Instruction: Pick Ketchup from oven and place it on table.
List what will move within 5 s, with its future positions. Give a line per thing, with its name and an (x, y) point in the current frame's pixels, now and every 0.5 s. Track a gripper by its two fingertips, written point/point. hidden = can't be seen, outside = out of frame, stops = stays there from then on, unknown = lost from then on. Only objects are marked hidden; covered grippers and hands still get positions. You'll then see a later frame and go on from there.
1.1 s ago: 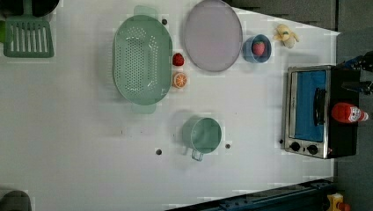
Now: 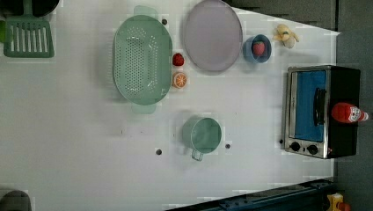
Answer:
red ketchup bottle: (349, 113) (349, 113) (349, 113) (349, 111) (356, 91) (306, 89) (259, 92) (255, 100) (252, 105) stops
robot gripper: outside outside (357, 98)/(356, 125) (354, 101)/(352, 121) (360, 81)/(361, 101) (304, 78)/(313, 97) (252, 80)/(266, 99) (249, 90)/(261, 108) (248, 94)/(260, 113) (285, 80)/(296, 104) (341, 66)/(352, 96)

